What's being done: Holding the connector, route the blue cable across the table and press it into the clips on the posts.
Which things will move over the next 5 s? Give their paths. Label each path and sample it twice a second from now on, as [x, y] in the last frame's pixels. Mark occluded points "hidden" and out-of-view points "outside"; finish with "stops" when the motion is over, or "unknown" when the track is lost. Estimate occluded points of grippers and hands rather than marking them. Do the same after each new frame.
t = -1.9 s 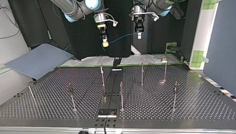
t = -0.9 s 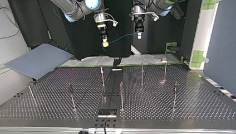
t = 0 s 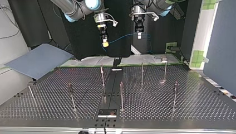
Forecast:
blue cable with connector: [133, 34] [134, 34] [135, 33] [136, 30] [137, 28] [136, 27] [138, 29] [141, 31] [146, 34] [151, 38] [156, 41]
robot's left gripper: [139, 38] [139, 38] [139, 38] [142, 37] [145, 34] [144, 33] [148, 39] [153, 40] [160, 44] [171, 50] [172, 54]
robot's right gripper: [106, 44] [106, 44] [111, 38] [111, 36] [111, 36] [112, 40] [117, 48] [121, 54] [125, 56] [128, 60] [132, 63]

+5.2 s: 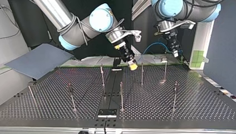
blue cable with connector: [158, 43] [162, 54] [167, 64] [171, 72] [171, 74] [170, 78] [168, 81] [167, 84] stops
robot's left gripper: [177, 56] [187, 67] [192, 78] [194, 81] [195, 85] [197, 91] [196, 94] [195, 93] [196, 92] [198, 88] [188, 79]
robot's right gripper: [134, 65] [137, 72] [140, 79] [143, 86] [143, 86] [142, 90] [140, 91] [137, 92] stops

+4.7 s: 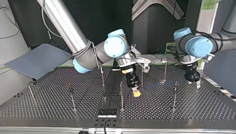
blue cable with connector: [167, 83] [167, 83] [166, 83] [166, 84] [166, 84] [166, 84] [165, 84] [165, 84] [165, 83] [164, 77] [162, 70]
robot's left gripper: [195, 85] [185, 74] [184, 74] [174, 75] [168, 81] [164, 86] [165, 93] [164, 92] [165, 91] [166, 82] [160, 72]
robot's right gripper: [137, 91] [137, 91] [137, 91] [136, 90] [135, 91] [135, 91] [135, 91] [135, 90] [136, 90] [136, 84] [133, 75]

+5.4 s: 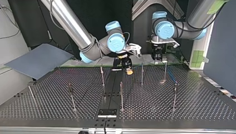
blue cable with connector: [160, 64] [159, 62] [159, 63] [159, 63] [159, 66] [159, 70] [159, 72] [159, 71] [157, 69] [156, 68] [156, 67]
robot's left gripper: [156, 64] [154, 64] [152, 63] [150, 65] [150, 69] [152, 74] [154, 79] [155, 80] [153, 76] [153, 69] [149, 60]
robot's right gripper: [130, 70] [129, 63] [128, 63] [127, 64] [127, 65] [123, 68] [120, 70] [118, 73] [116, 73] [115, 74] [114, 73]

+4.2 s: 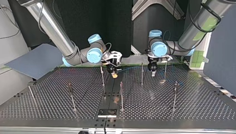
blue cable with connector: [157, 68] [156, 67] [155, 67] [155, 66] [154, 66] [154, 66] [154, 67] [154, 67] [153, 66] [152, 66] [149, 66]
robot's left gripper: [152, 74] [152, 65] [145, 58] [135, 59] [130, 63] [130, 67] [130, 70] [131, 70] [130, 70] [130, 70] [131, 73]
robot's right gripper: [116, 73] [115, 74] [114, 73] [113, 73] [113, 73] [113, 74] [112, 74] [112, 74] [112, 74] [110, 78] [106, 81]

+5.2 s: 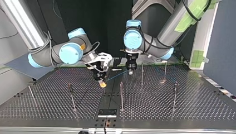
blue cable with connector: [148, 66] [145, 70] [142, 74] [143, 75] [142, 77] [141, 82] [140, 86] [139, 89] [139, 87] [138, 85] [137, 84]
robot's left gripper: [131, 74] [131, 77] [133, 84] [136, 87] [132, 90] [133, 93] [138, 100] [140, 101] [139, 97] [136, 87] [132, 74]
robot's right gripper: [105, 82] [100, 84] [93, 83] [99, 80] [100, 82] [97, 86] [92, 93] [87, 95] stops

